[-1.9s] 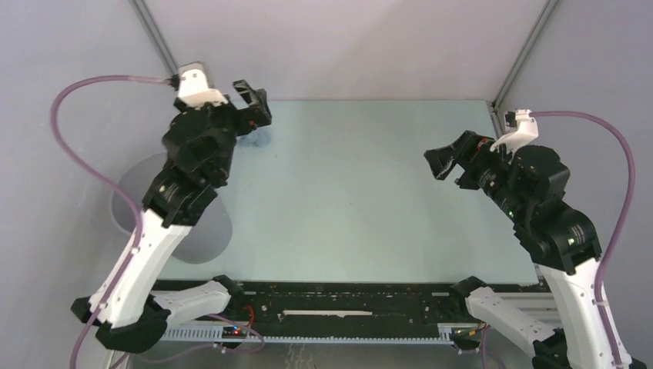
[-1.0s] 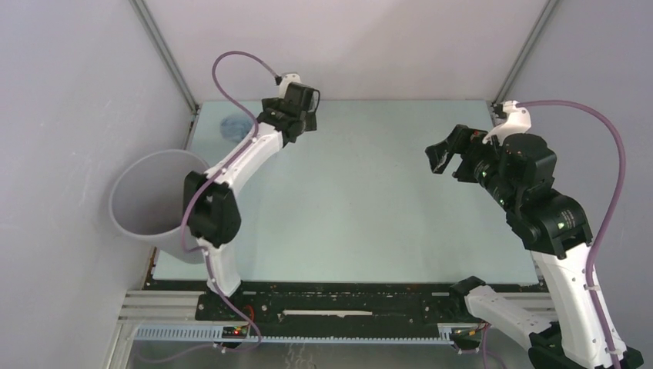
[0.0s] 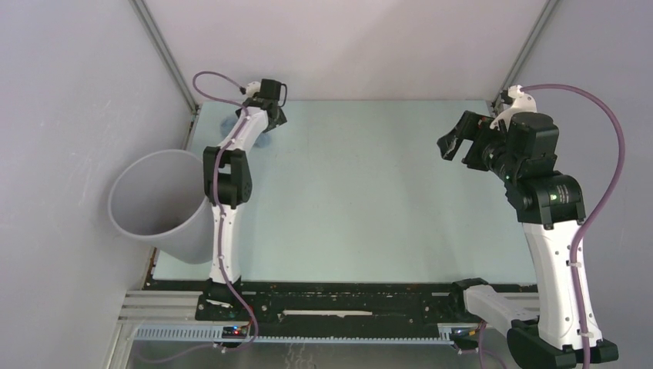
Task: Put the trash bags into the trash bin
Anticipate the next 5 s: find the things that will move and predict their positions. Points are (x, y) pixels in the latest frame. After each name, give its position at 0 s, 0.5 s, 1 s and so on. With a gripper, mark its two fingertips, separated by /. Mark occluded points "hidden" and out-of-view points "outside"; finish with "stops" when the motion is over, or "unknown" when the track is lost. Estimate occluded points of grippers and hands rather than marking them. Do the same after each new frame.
light blue plastic trash bag: (245, 130) (255, 135) (275, 152) (321, 152) (339, 166) (359, 176) (369, 192) (374, 200) (373, 198) (373, 192) (380, 195)
robot's left gripper: (251, 135)/(272, 124) (257, 136)/(264, 131) (283, 153)/(283, 153) (337, 148)/(337, 148) (346, 168)/(346, 168) (367, 183)/(367, 183) (380, 202)/(380, 202) (383, 207)/(383, 207) (378, 205)/(378, 205) (356, 210)/(356, 210) (338, 197)/(338, 197)
robot's right gripper: (442, 140)/(474, 147) (443, 142)/(474, 149) (439, 145)/(467, 153) (415, 173)/(439, 182) (392, 195)/(411, 204) (386, 186)/(398, 194) (397, 188)/(410, 195) (395, 191)/(405, 196) (395, 200)/(395, 200) (405, 196)/(405, 196) (425, 209)/(425, 209)

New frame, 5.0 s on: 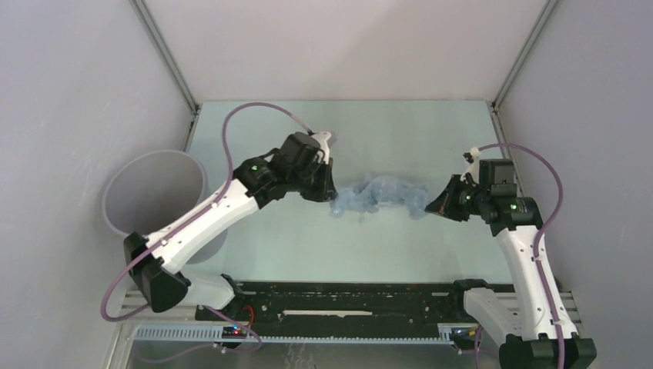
light blue plastic trash bag: (381, 196) (374, 192) (357, 192) (359, 194) (360, 195) (360, 195) (369, 193) (374, 191) (374, 184) (360, 179) (361, 188)
robot's left gripper: (336, 195)/(336, 195) (308, 191)/(308, 191) (318, 185)/(318, 185) (343, 186)/(343, 186) (347, 184)/(347, 184) (347, 186)/(347, 186) (325, 202)/(344, 195) (336, 208)/(356, 203) (351, 186)/(367, 177) (330, 151)/(352, 154) (353, 158)/(371, 165)
robot's right gripper: (427, 209)/(427, 209) (442, 212)/(442, 212) (425, 200)/(450, 208) (358, 189)/(377, 194) (358, 180)/(377, 188) (358, 181)/(362, 182) (373, 178)/(373, 178) (376, 174)/(376, 174) (379, 139)/(379, 139) (368, 138)/(368, 138) (360, 150)/(360, 150)

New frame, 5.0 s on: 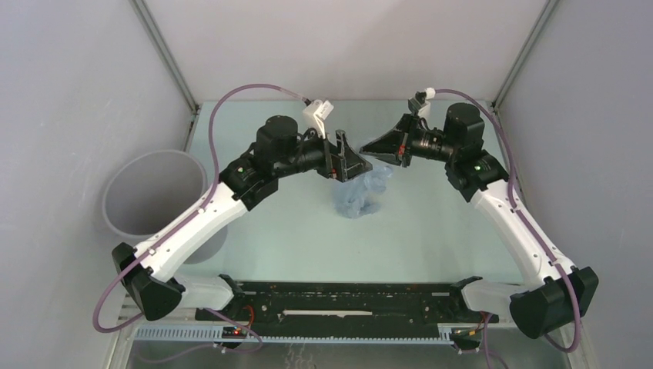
light blue plastic trash bag: (361, 188) (358, 192) (351, 194) (353, 195) (358, 194) (347, 192) (344, 193) (345, 193) (346, 192) (351, 192) (355, 191)
robot's left gripper: (352, 158)/(371, 165) (356, 157)/(356, 157) (360, 160)/(360, 160) (366, 158)/(366, 158) (357, 153)/(357, 153) (341, 157)/(341, 157) (344, 159)/(344, 159) (349, 161)/(349, 161) (352, 157)/(352, 157) (329, 161)/(340, 158) (299, 169)/(322, 162)
robot's right gripper: (361, 150)/(361, 150) (367, 148)/(374, 160) (362, 187)/(389, 195) (354, 183)/(376, 186) (384, 177)/(384, 177) (376, 172)/(397, 176) (363, 190)/(393, 194) (366, 168)/(394, 184) (363, 189)/(388, 204) (379, 182)/(379, 182) (374, 164)/(374, 164)

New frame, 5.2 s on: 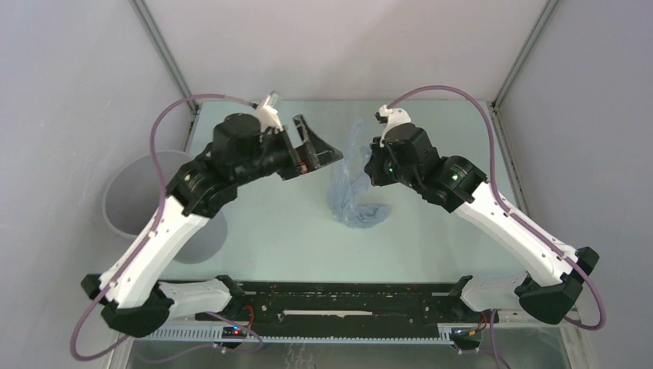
light blue plastic trash bag: (355, 190) (355, 192) (351, 190) (343, 182) (340, 177) (337, 164) (331, 91) (361, 153) (348, 203) stops
robot's left gripper: (317, 163)/(340, 154) (324, 161)/(354, 157) (327, 142)/(333, 141) (297, 139)/(297, 139) (313, 54)/(313, 54) (300, 210)/(300, 210) (303, 24)/(303, 24) (313, 173)/(313, 173) (319, 182)/(319, 182) (324, 183)/(324, 183) (322, 192)/(324, 191)
robot's right gripper: (367, 168)/(367, 168) (364, 172)/(364, 172) (368, 183)/(368, 183) (382, 171)/(382, 171) (400, 87)/(400, 87) (383, 227)/(383, 227) (381, 58)/(381, 58) (384, 211)/(386, 211) (376, 205)/(399, 213) (371, 234)/(392, 247) (374, 236)/(374, 236)

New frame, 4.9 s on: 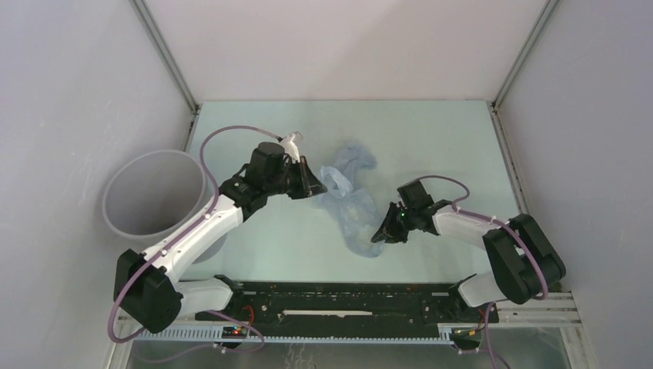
light blue plastic trash bag: (352, 201) (347, 192) (352, 192) (356, 194) (351, 125) (351, 84) (349, 172) (353, 96) (352, 177) (356, 106) (340, 184)
robot's left gripper: (325, 189)/(325, 189) (267, 197)/(295, 196) (291, 193)/(318, 196) (310, 231)/(329, 239) (324, 160)/(324, 160) (303, 139)/(303, 139) (327, 156)/(327, 156) (293, 141)/(293, 141) (312, 157)/(312, 157) (295, 151)/(295, 151) (299, 132)/(299, 132)
robot's right gripper: (373, 239)/(373, 240) (382, 210)/(382, 210) (389, 216)/(389, 216) (390, 219)/(390, 219) (382, 166)/(382, 166) (395, 144)/(395, 144) (383, 171)/(383, 171) (398, 155)/(398, 155) (390, 177)/(390, 177) (398, 158)/(398, 158) (387, 144)/(387, 144)

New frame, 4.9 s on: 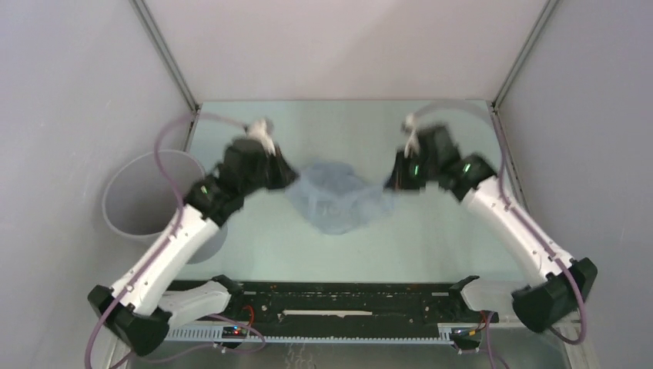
light blue plastic trash bag: (339, 197) (351, 97) (344, 175) (350, 117) (343, 164) (351, 121) (346, 169) (360, 199) (386, 209) (389, 214) (391, 218)
grey round trash bin: (163, 206) (163, 206) (163, 206) (163, 206) (163, 206) (163, 206) (163, 206) (163, 206) (165, 207) (169, 213) (172, 217)
robot's left gripper: (298, 174)/(298, 174) (289, 128)/(289, 128) (296, 157)/(296, 157) (280, 115)/(280, 115) (299, 151)/(299, 151) (280, 133)/(280, 133) (301, 175)/(301, 175) (257, 176)/(284, 175) (187, 186)/(223, 172) (205, 190)/(219, 185) (227, 184)/(227, 184)
robot's right gripper: (386, 190)/(386, 190) (397, 149)/(397, 149) (389, 163)/(389, 163) (402, 141)/(402, 141) (385, 148)/(385, 148) (405, 160)/(405, 160) (390, 192)/(390, 192) (409, 194)/(409, 194) (417, 186)/(417, 186) (422, 182)/(422, 182) (427, 180)/(427, 180)

